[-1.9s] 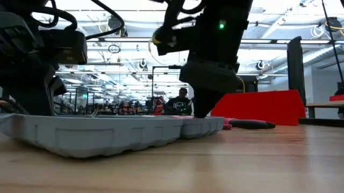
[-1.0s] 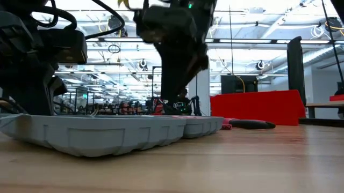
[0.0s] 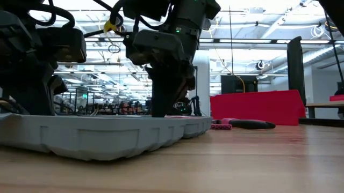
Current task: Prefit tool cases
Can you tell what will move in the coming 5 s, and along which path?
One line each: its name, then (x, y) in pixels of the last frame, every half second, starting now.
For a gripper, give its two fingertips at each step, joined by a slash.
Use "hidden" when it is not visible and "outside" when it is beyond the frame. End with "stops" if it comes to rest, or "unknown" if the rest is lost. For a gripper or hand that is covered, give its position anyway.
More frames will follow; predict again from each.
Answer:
gray plastic tool case: (96, 133) (89, 135) (81, 133) (78, 133) (75, 131) (73, 130) (74, 130) (85, 129) (104, 128) (99, 130) (103, 130)
pink utility knife: (172, 117) (169, 117) (165, 117) (163, 117) hidden hidden hidden hidden hidden hidden hidden
robot's left gripper: (47, 123)/(47, 123) (46, 130)/(46, 130) (42, 133)/(42, 133) (41, 135)/(41, 135) (38, 136)/(37, 136) (38, 136)/(37, 136) (41, 136)/(41, 136) (39, 126)/(39, 126) (56, 93)/(56, 93) (83, 123)/(83, 123) (89, 131)/(89, 131)
robot's right gripper: (160, 123)/(160, 123) (153, 122)/(154, 122) (152, 133)/(153, 130) (156, 145)/(156, 145) (146, 134)/(146, 133) (140, 127)/(140, 125) (142, 142)/(142, 142) (148, 126)/(146, 125) (164, 110)/(164, 110) (162, 121)/(162, 121) (149, 115)/(149, 115)

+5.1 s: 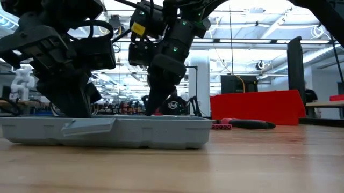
gray plastic tool case: (105, 130) (103, 135) (99, 135) (113, 132) (123, 132) (123, 132) (123, 132) (124, 133) (129, 133) stops
pink-handled hammer: hidden hidden hidden (94, 113) (110, 110) (111, 108) (111, 108) (109, 110) (107, 101) (150, 81) (218, 83)
pink utility knife: hidden (182, 118) (179, 115) (189, 107) (189, 117) (189, 117) (189, 117) (190, 118) stops
robot's left gripper: (89, 131)/(89, 131) (81, 135)/(81, 135) (80, 136)/(80, 136) (91, 131)/(91, 131) (104, 96)/(104, 96) (101, 53)/(101, 52) (98, 51)/(98, 51) (98, 51)/(98, 51) (98, 51)/(98, 51) (97, 52)/(97, 52) (92, 51)/(92, 51)
robot's right gripper: (147, 114)/(147, 114) (151, 132)/(151, 132) (131, 122)/(131, 122) (125, 104)/(125, 104) (151, 80)/(151, 80) (142, 85)/(142, 85) (124, 78)/(114, 78) (112, 110)/(103, 106) (109, 118)/(106, 116) (143, 77)/(141, 78) (216, 88)/(216, 88)

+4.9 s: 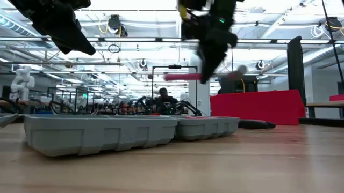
pink-handled hammer: (205, 76) (267, 109) (274, 124) stops
pink utility knife: (192, 118) (192, 118) (192, 118) (192, 118) (192, 118) (195, 118) (197, 116) (204, 111) (201, 117) (203, 113) (206, 115)
robot's left gripper: (94, 52)/(94, 52) (96, 50)/(96, 50) (97, 50)/(97, 50) (131, 77)/(131, 77) (135, 117)/(135, 117) (137, 122)/(137, 122) (137, 122)/(137, 122) (136, 124)/(136, 124) stops
robot's right gripper: (205, 84)/(204, 84) (262, 119)/(263, 118) (261, 124)/(268, 121) (214, 66)/(219, 72) (180, 85)/(184, 87) (168, 105)/(172, 102) (159, 121)/(164, 118) (167, 110)/(167, 110) (164, 106)/(165, 105) (168, 123)/(171, 120) (178, 121)/(179, 120)

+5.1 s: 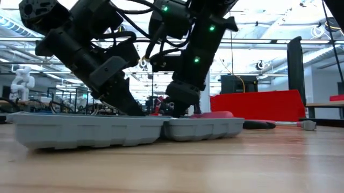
gray plastic tool case: (130, 129) (124, 130) (124, 130) (124, 130) (125, 130) (123, 130) (116, 131) (123, 130) (144, 125) (153, 124) (143, 129)
pink utility knife: (206, 116) (209, 118) (209, 118) (209, 115) (209, 112) (210, 113) (212, 118) (218, 116) (231, 110) (241, 109) (245, 115)
robot's left gripper: (134, 127)/(135, 127) (135, 134)/(135, 134) (135, 133)/(135, 133) (135, 133)/(136, 133) (135, 133)/(135, 133) (135, 133)/(135, 133) (133, 134)/(133, 134) (133, 134)/(133, 134) (143, 141)/(144, 141) (143, 142)/(143, 142) (135, 133)/(135, 133)
robot's right gripper: (179, 117)/(179, 117) (188, 86)/(188, 86) (203, 114)/(203, 113) (180, 113)/(184, 110) (182, 134)/(187, 130) (183, 126)/(183, 125) (187, 78)/(187, 78) (196, 111)/(196, 111) (218, 118)/(218, 118) (229, 90)/(229, 90) (220, 83)/(220, 83)

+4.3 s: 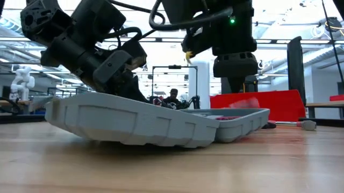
gray plastic tool case: (157, 122) (147, 127) (137, 132) (126, 137) (120, 138) (133, 135) (132, 135) (132, 136) stops
pink utility knife: (239, 106) (243, 112) (247, 119) (252, 125) stops
pink bit holder: (228, 119) hidden hidden hidden hidden hidden hidden hidden (218, 118) (246, 78) (287, 118)
robot's left gripper: (144, 141)/(144, 141) (138, 138)/(138, 138) (133, 134)/(133, 134) stops
robot's right gripper: (236, 91)/(236, 91) (224, 81)/(224, 81) (215, 83)/(216, 84) (227, 111)/(230, 112) (229, 145)/(230, 145) (217, 117)/(218, 117) (223, 82)/(223, 82) (208, 129)/(213, 129) (211, 157)/(214, 155) (230, 84)/(231, 84) (274, 129)/(277, 129)

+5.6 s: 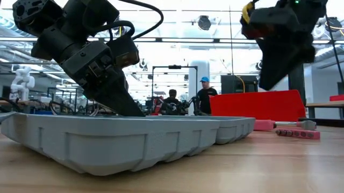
gray plastic tool case: (130, 138) (118, 143) (117, 141) (116, 140) (115, 139) (114, 139) (132, 142) (114, 136) (114, 135) (107, 134) (108, 133)
robot's left gripper: (131, 136)/(131, 136) (125, 139)/(125, 139) (129, 137)/(129, 137) (140, 124)/(140, 124) (132, 41)/(132, 41) (104, 112)/(104, 112) (117, 131)/(117, 131) (126, 130)/(126, 130) (126, 130)/(126, 130) stops
robot's right gripper: (259, 87)/(264, 89) (218, 67)/(218, 69) (215, 109)/(211, 117) (205, 124)/(202, 133) (192, 82)/(190, 93) (182, 93)/(182, 100) (169, 135)/(171, 140) (161, 99)/(161, 103) (167, 104)/(160, 99) (160, 131)/(151, 121) (137, 138)/(134, 132)

